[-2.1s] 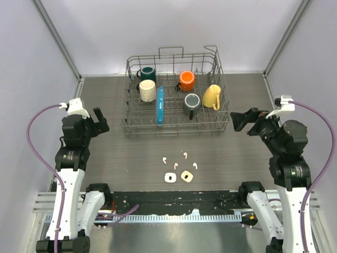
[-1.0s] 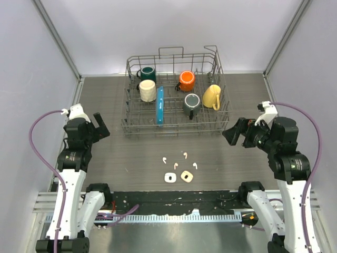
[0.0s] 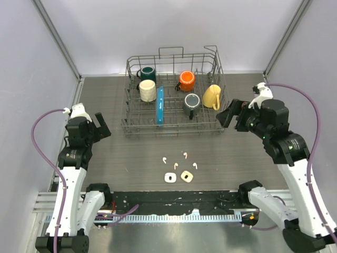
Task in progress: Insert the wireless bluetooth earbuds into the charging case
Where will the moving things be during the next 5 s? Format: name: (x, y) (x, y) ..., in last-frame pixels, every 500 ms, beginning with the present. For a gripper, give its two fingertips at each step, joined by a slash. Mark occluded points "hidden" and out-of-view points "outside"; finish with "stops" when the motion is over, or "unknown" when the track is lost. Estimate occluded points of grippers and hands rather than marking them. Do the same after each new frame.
beige earbud charging case: (187, 177) (187, 177) (187, 177) (187, 177) (187, 177) hidden hidden hidden hidden hidden (181, 160)
robot's left gripper: (87, 134)/(106, 126) (87, 134)/(106, 126) (88, 134)/(106, 126) (88, 134)/(107, 127) (89, 134)/(108, 127) (89, 134)/(108, 127) (89, 134)/(108, 127) (89, 134)/(108, 127) (89, 134)/(108, 127) (89, 134)/(108, 127) (96, 131)/(114, 126)
robot's right gripper: (218, 116)/(236, 117) (180, 153)/(200, 143) (186, 175)/(199, 163) (190, 177)/(202, 170) (185, 182)/(195, 173) (183, 181)/(192, 172) (183, 181)/(191, 172) (183, 180)/(190, 172) (183, 181)/(191, 172) (185, 180)/(191, 174) (184, 175)/(191, 168)

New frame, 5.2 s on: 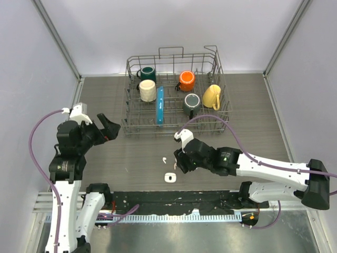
beige earbud charging case: (181, 160) (176, 154) (169, 156) (169, 156) (175, 154) (177, 154) (177, 153) (177, 152) (153, 136) (156, 134) (166, 137)
robot's left gripper: (103, 130)/(120, 125) (118, 133)/(132, 130) (135, 139)/(148, 140) (158, 144)/(170, 147) (168, 149)/(177, 154) (174, 153)/(178, 155) (175, 154)/(179, 156) (176, 154)/(178, 155) (153, 136)/(156, 137) (157, 134)/(160, 136) (166, 137)/(169, 141)
robot's right gripper: (178, 164)/(186, 158) (174, 160)/(181, 152) (166, 162)/(173, 152) (167, 160)/(173, 150) (169, 160)/(175, 150) (170, 160)/(177, 150) (171, 159)/(178, 150) (171, 159)/(179, 150) (180, 144)/(198, 136) (177, 135)/(189, 140) (172, 135)/(176, 144)

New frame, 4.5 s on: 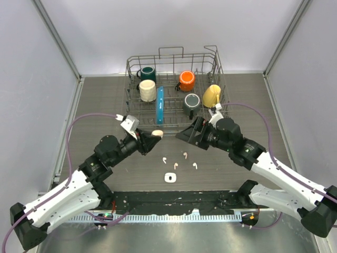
beige earbud charging case: (157, 134) (167, 138) (169, 136) (170, 135) (171, 135) (173, 136) stops
robot's left gripper: (157, 134)/(160, 136) (167, 137)/(169, 141) (170, 135)/(172, 138) (171, 134)/(173, 138) (172, 134)/(174, 137) (171, 134)/(174, 139) (172, 135)/(176, 141) (173, 134)/(177, 140) (174, 134)/(177, 139) (176, 134)/(178, 138) (176, 132)/(179, 138)
robot's right gripper: (177, 136)/(188, 141) (172, 134)/(175, 143) (171, 130)/(171, 139) (171, 131)/(170, 140) (170, 131)/(169, 139) (173, 132)/(171, 139) (173, 132)/(172, 139) stops

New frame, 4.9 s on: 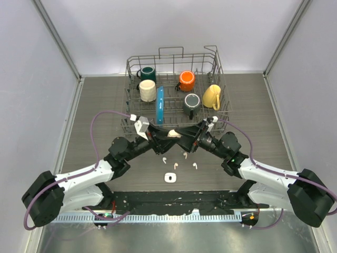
beige earbud charging case: (174, 134) (175, 134) (175, 134) (175, 135) (174, 136) (169, 139) (164, 142) stops
robot's left gripper: (176, 132)/(179, 138) (177, 133)/(180, 138) (178, 133)/(180, 138) (178, 134)/(180, 138) (177, 135)/(179, 139) (168, 136)/(171, 141) (165, 140)/(167, 146) (168, 139)/(170, 144) stops
robot's right gripper: (175, 130)/(172, 138) (175, 130)/(172, 138) (175, 131)/(173, 139) (175, 131)/(173, 139) (176, 132)/(174, 141) (178, 132)/(182, 138) (174, 140)/(181, 140) (168, 146)/(176, 145) (167, 144)/(174, 144) (166, 143)/(172, 143) (166, 142)/(171, 144)

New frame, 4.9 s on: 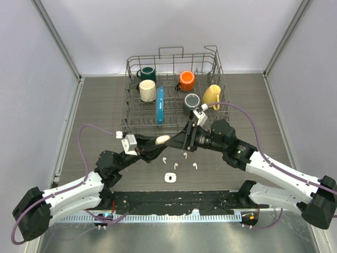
beige earbud charging case: (163, 140) (164, 141) (163, 139) (163, 138) (164, 139) (164, 138) (162, 137) (154, 140) (153, 141) (152, 143) (152, 145)
robot's left gripper: (166, 138)/(169, 143) (168, 141)/(170, 146) (167, 138)/(169, 143) (167, 139)/(169, 144) (168, 139)/(170, 144) (168, 139)/(170, 144) (167, 138)/(169, 142) (158, 139)/(161, 144) (156, 144)/(158, 148) stops
robot's right gripper: (166, 142)/(171, 144) (166, 136)/(171, 138) (167, 140)/(171, 144) (164, 139)/(166, 144) (164, 141)/(165, 145) (164, 141)/(165, 145) (166, 139)/(169, 145) (183, 138)/(188, 141) (190, 148)/(197, 149) (188, 151)/(194, 151) (183, 150)/(189, 150)

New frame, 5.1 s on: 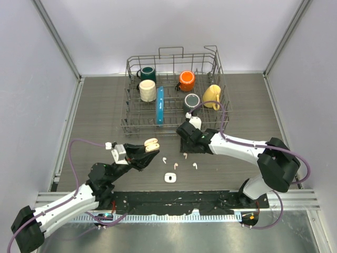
robot's right gripper: (182, 150)/(189, 150) (181, 149)/(189, 149) (180, 149)/(188, 148) (183, 154)/(189, 154) (183, 157)/(190, 156) (183, 156)/(189, 155) (183, 155)/(190, 154) (184, 154)/(188, 154) (184, 154)/(188, 154) (184, 161)/(188, 161) (183, 162)/(189, 162)

